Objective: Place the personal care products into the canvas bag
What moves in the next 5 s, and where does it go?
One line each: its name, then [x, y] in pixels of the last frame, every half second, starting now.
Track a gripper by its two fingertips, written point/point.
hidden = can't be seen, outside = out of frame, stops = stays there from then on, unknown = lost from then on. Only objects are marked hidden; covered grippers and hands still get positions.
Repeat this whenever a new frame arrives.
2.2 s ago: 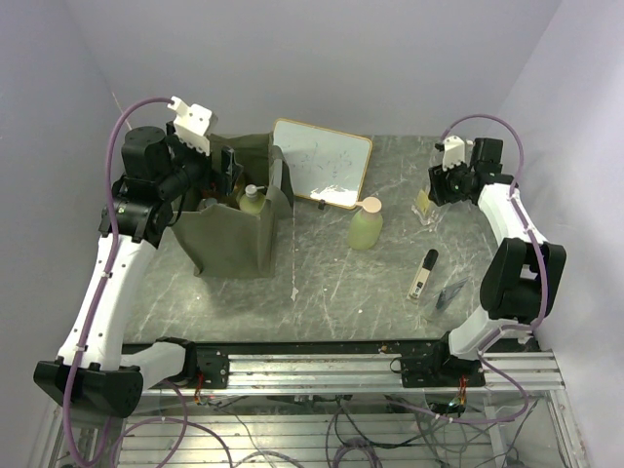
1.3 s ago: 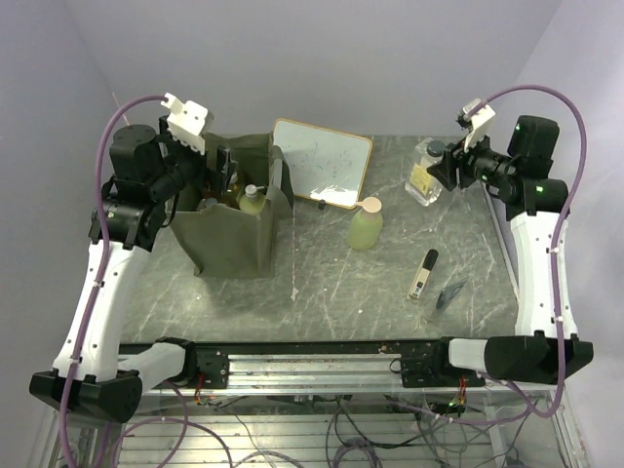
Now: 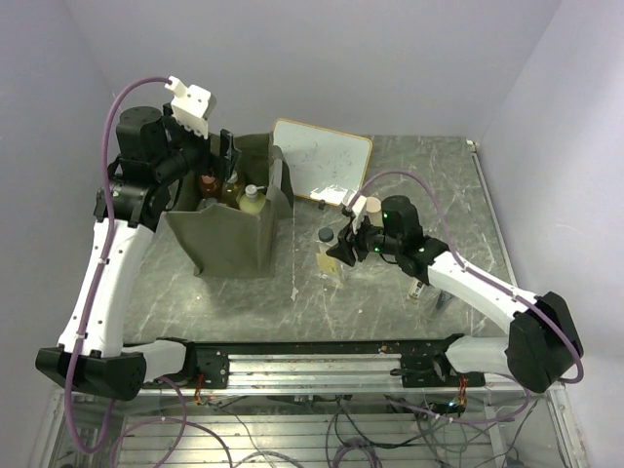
clear square bottle with yellow label: [331, 256] [333, 259] [335, 259] [336, 259] [336, 259] [336, 259] [336, 259] [336, 259] [334, 257] [330, 245] [318, 211]
robot's left gripper: [206, 135]/[240, 152] [225, 134]/[256, 153] [249, 137]/[278, 159] [286, 156]/[312, 180] [323, 197]/[347, 222] [332, 228]/[358, 249] [329, 233]/[358, 251] [326, 239]/[354, 256] [328, 239]/[353, 255] [325, 226]/[347, 247] [312, 178]/[336, 201]
robot's right gripper: [327, 250]/[334, 237] [328, 254]/[335, 240] [332, 264]/[341, 241] [358, 232]/[376, 202] [410, 198]/[439, 178] [417, 204]/[446, 187] [414, 206]/[442, 188] [411, 209]/[438, 190] [410, 211]/[436, 192] stops

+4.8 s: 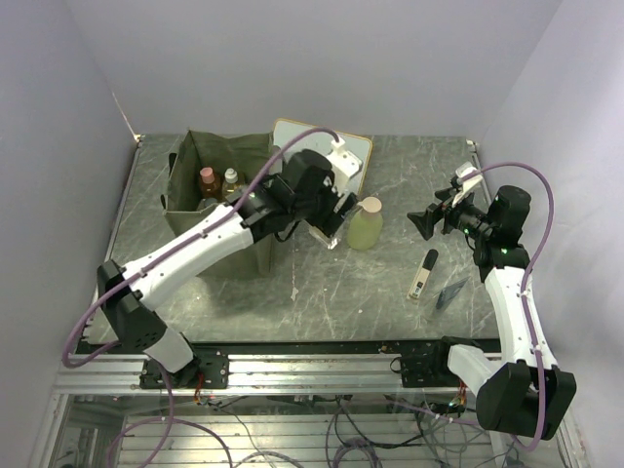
clear square bottle with yellow label: [328, 223] [296, 183] [259, 163] [224, 173] [228, 188] [237, 188] [236, 187] [222, 184] [208, 187] [204, 186] [205, 176]
robot's left gripper: [320, 197]/[343, 219] [294, 139]/[322, 161] [226, 112]/[262, 127] [204, 141]/[240, 152] [209, 170]/[242, 179] [217, 165]/[249, 169] [215, 162]/[247, 166] [198, 152]/[233, 158] [181, 162]/[216, 165] [178, 159]/[212, 160] [180, 144]/[215, 145]
robot's right gripper: [409, 213]/[435, 193] [407, 214]/[432, 193] [404, 216]/[429, 195] [401, 217]/[426, 195] [401, 217]/[425, 195] [400, 218]/[425, 195] [399, 218]/[423, 196] stops

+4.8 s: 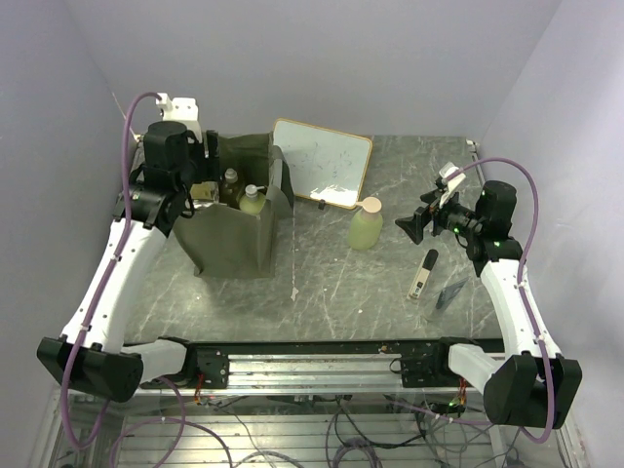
clear square bottle with yellow label: [204, 184] [211, 173] [224, 179] [237, 186] [243, 190] [246, 194] [249, 197] [251, 199] [250, 202] [248, 202] [236, 202]
robot's left gripper: [179, 156]/[213, 157] [185, 139]/[220, 140] [205, 141]/[238, 149] [222, 151]/[250, 167] [235, 155]/[257, 180] [242, 165]/[260, 193] [252, 176]/[264, 204] [255, 178]/[266, 206] [257, 185]/[264, 214] [259, 184]/[262, 213] [242, 182]/[244, 211]
robot's right gripper: [396, 220]/[419, 197] [396, 220]/[419, 197] [396, 220]/[419, 197] [394, 221]/[417, 198] [389, 221]/[410, 197] [375, 221]/[392, 193] [369, 223]/[383, 193] [368, 225]/[382, 196] [368, 227]/[383, 198] stops

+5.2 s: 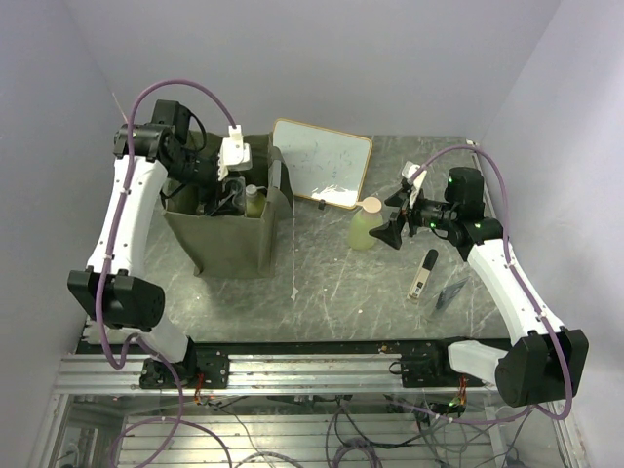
clear square bottle with yellow label: [232, 202] [240, 205] [248, 210] [250, 215] hidden hidden hidden hidden [249, 221] stops
robot's left gripper: [244, 182]/[245, 211] [255, 184]/[254, 210] [266, 198]/[261, 223] [271, 205]/[265, 230] [271, 213]/[266, 237] [272, 217]/[266, 240] [271, 217]/[266, 241] [270, 215]/[265, 239] [268, 202]/[263, 230] [267, 193]/[262, 224] [252, 169]/[253, 205]

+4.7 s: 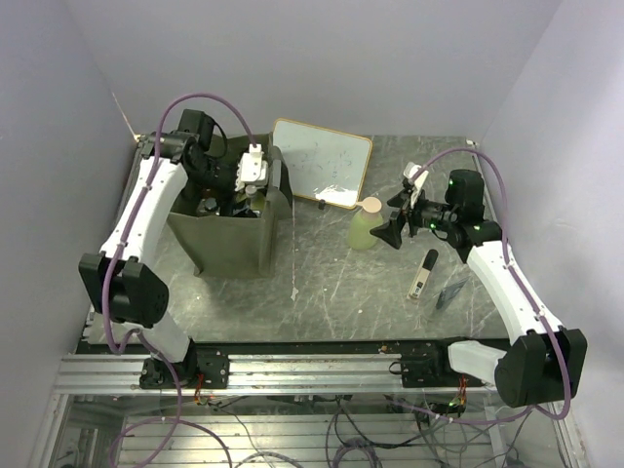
green bottle with beige pump: [366, 225] [366, 225] [366, 225] [366, 225] [366, 225] [346, 238] [337, 247] stops
robot's left gripper: [262, 184]/[258, 217] [238, 155]/[247, 194] [213, 141]/[241, 173] [191, 147]/[226, 173] [206, 162]/[235, 190] [231, 159]/[255, 189] [271, 165]/[288, 197] [319, 182]/[330, 217] [341, 215]/[347, 246] [344, 218]/[349, 246] [344, 223]/[348, 243]
robot's right gripper: [371, 230]/[387, 203] [385, 222]/[407, 194] [379, 226]/[399, 199] [363, 216]/[382, 190] [358, 216]/[372, 198] [340, 225]/[347, 212] [326, 242]/[340, 212] [383, 204]/[410, 181] [397, 199]/[427, 181] [395, 203]/[424, 183] [394, 205]/[422, 185]

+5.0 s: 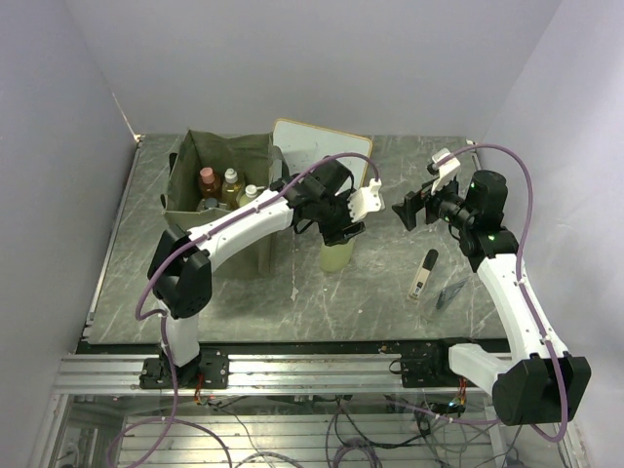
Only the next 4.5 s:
green bottle with beige pump: [336, 248] [335, 247] [327, 229] [307, 205] [268, 193] [228, 181] [201, 179] [197, 193] [204, 196] [212, 204]
robot's left gripper: [344, 223]/[347, 243] [342, 225]/[345, 243] [335, 215]/[336, 234] [321, 169]/[326, 194] [243, 103]/[263, 123] [194, 112]/[218, 125] [193, 128]/[216, 140] [188, 153]/[211, 165] [196, 168]/[216, 179] [202, 186]/[221, 196]

